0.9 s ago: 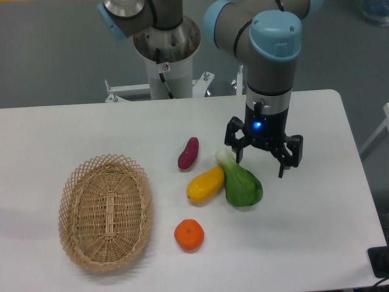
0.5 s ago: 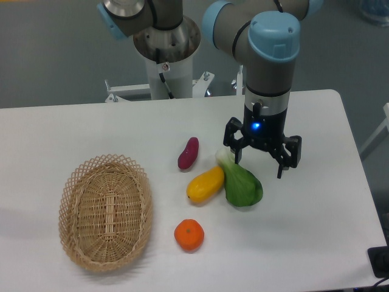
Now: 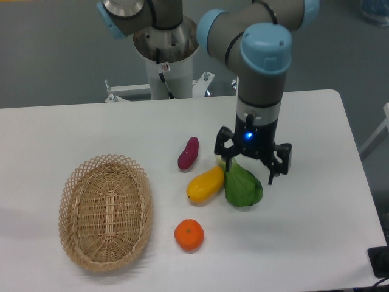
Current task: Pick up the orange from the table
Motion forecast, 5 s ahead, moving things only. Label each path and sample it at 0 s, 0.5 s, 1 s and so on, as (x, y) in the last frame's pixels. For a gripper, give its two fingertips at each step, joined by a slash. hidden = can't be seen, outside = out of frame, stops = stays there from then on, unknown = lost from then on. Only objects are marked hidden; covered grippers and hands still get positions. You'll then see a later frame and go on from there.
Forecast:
orange: (189, 235) (189, 235) (189, 235) (189, 235) (189, 235) (189, 235) (189, 235) (190, 236) (199, 234) (223, 217) (244, 192)
gripper: (268, 181)/(230, 169) (236, 207)/(199, 198) (216, 225)/(181, 217) (208, 227)/(175, 219) (205, 233)/(172, 225) (206, 238)/(173, 230) (205, 238)/(176, 232) (202, 238)/(179, 233) (207, 240)/(186, 234) (237, 223)/(213, 216) (261, 190)/(238, 180)

